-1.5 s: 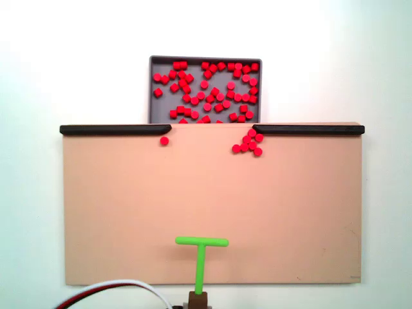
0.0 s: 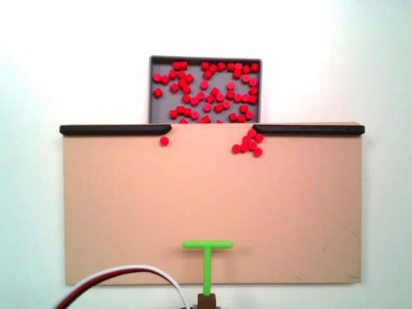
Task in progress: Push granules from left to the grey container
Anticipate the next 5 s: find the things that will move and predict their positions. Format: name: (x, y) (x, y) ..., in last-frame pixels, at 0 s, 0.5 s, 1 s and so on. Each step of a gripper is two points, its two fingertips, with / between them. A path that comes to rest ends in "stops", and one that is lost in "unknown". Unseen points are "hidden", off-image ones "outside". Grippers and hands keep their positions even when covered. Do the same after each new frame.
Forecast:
green T-shaped pusher: (207, 261) (211, 261) (214, 261) (193, 260) (176, 233) (159, 206) (139, 188) (125, 172) (125, 165) (130, 165) (135, 165)
robot gripper: (197, 306)/(216, 306) (202, 306)/(221, 306) (205, 306)/(225, 306) (178, 304)/(198, 306) (151, 266)/(165, 273) (123, 227)/(133, 239) (96, 198)/(102, 215) (79, 176)/(84, 193) (80, 165)/(83, 182) (86, 164)/(89, 181) (92, 164)/(94, 180)

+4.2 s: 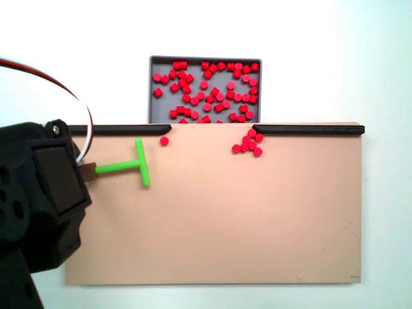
red cylindrical granule: (164, 141) (164, 141) (164, 141) (164, 141) (171, 140) (180, 139) (194, 135) (204, 127) (208, 120) stops
green T-shaped pusher: (127, 165) (132, 165) (137, 164) (142, 158) (150, 157) (160, 155) (176, 147) (184, 132) (183, 129) (188, 215) (196, 284)
robot gripper: (82, 164)/(86, 181) (88, 164)/(91, 181) (94, 162)/(96, 179) (99, 154)/(100, 171) (107, 152)/(109, 169) (118, 151)/(120, 167) (134, 146)/(137, 163) (146, 143)/(153, 157) (148, 158)/(163, 168) outside outside

